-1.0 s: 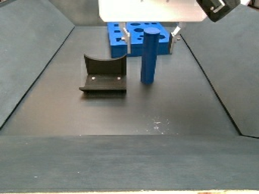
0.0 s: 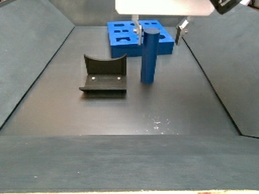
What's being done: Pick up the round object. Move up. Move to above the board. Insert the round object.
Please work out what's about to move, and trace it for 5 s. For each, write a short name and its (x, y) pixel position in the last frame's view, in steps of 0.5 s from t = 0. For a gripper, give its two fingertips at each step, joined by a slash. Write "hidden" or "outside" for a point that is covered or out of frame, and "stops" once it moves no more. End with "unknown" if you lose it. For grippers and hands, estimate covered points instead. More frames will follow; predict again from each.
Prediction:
blue cylinder: (150, 56) (152, 55) (153, 54) (155, 53) (157, 52) (159, 51) (160, 49) (162, 48) (164, 47) (166, 46) (168, 45)
gripper: (142, 43)/(175, 44) (151, 44)/(165, 44) (150, 43)/(164, 43) (151, 44)/(165, 44) (151, 44)/(165, 44) (151, 44)/(165, 44) (151, 44)/(165, 44) (151, 44)/(165, 44) (151, 44)/(165, 44) (151, 44)/(165, 44) (161, 35)/(175, 35)

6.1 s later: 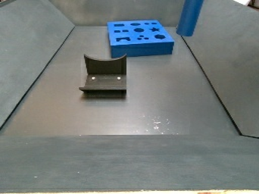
blue cylinder: (193, 8) hidden hidden hidden (141, 1) (141, 6) (144, 9) (141, 13) (140, 14) (140, 15) (140, 17)
gripper: outside outside outside outside outside outside outside outside outside outside (135, 5)/(145, 5)

